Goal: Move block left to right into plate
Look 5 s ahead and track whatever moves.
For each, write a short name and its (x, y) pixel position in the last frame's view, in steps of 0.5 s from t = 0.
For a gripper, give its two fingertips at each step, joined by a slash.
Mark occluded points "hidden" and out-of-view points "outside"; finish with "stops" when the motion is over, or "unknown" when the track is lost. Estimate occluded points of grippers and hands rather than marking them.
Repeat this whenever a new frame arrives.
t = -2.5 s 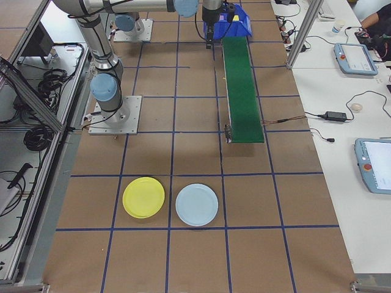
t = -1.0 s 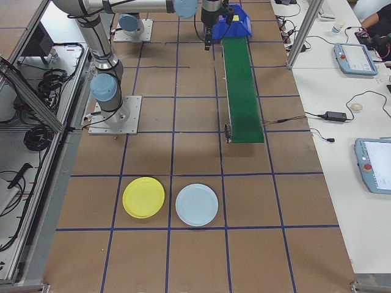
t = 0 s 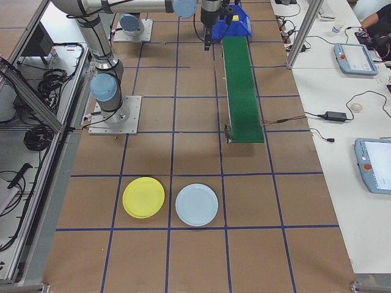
purple block: hidden hidden hidden hidden (235, 31) (236, 33) (236, 38) (237, 42) (238, 45) (238, 49) (238, 52)
right gripper: outside outside outside outside (237, 30)/(236, 25) (238, 30)/(236, 24) (239, 29)/(237, 23) (238, 22)/(236, 17) (236, 13)/(235, 8) (236, 15)/(235, 10) (236, 18)/(235, 12)

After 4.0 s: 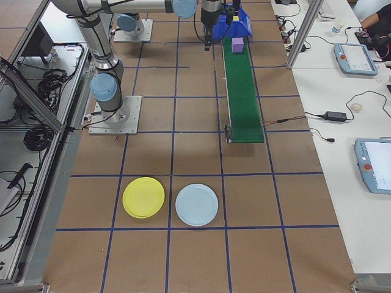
purple block: (238, 45) (238, 49) (238, 52) (239, 55) (239, 59) (240, 63) (241, 67) (241, 71) (241, 75) (242, 79) (243, 83)
yellow block: (234, 21) hidden hidden hidden hidden hidden hidden hidden (232, 11) (232, 24) (233, 37)
right gripper: (236, 13)/(235, 8) (236, 15)/(235, 10) (236, 17)/(235, 12) (236, 19)/(235, 14) (235, 20)/(234, 15) (235, 21)/(233, 16) (234, 17)/(233, 12) (233, 13)/(232, 9) (232, 10)/(232, 5) (232, 25)/(232, 19) (233, 38)/(233, 32)

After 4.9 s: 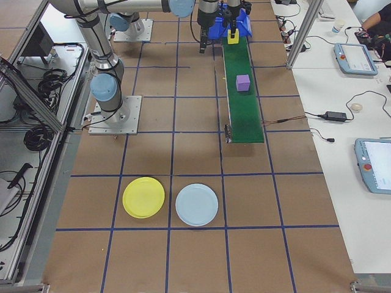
purple block: (243, 83) (243, 87) (244, 91) (244, 96) (245, 100) (245, 104) (247, 115) (248, 129) (232, 152) (214, 177) (195, 201)
yellow block: (233, 37) (232, 40) (232, 43) (231, 46) (231, 50) (231, 53) (232, 56) (233, 60) (233, 63) (234, 67) (234, 71)
left gripper: (202, 53)/(203, 46) (203, 56)/(206, 50) (204, 60)/(208, 54) (205, 63)/(211, 58) (221, 79)/(225, 72) (237, 94)/(239, 86) (245, 114)/(245, 106) (250, 135)/(249, 126) (235, 159)/(233, 150) (215, 184)/(213, 175) (196, 209)/(193, 199)

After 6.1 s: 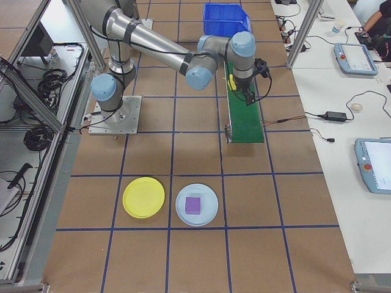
yellow block: (235, 82) (236, 86) (236, 89) (238, 100) (235, 117) (201, 147) (167, 177) (147, 195) stops
left gripper: (252, 104)/(244, 98) (251, 92)/(243, 85) (250, 92)/(243, 86) (248, 104)/(242, 98) (239, 122)/(235, 114) (202, 155)/(201, 147) (165, 189)/(166, 179) (147, 207)/(149, 196) (159, 200)/(157, 190) (176, 157)/(174, 147) (194, 101)/(193, 93)

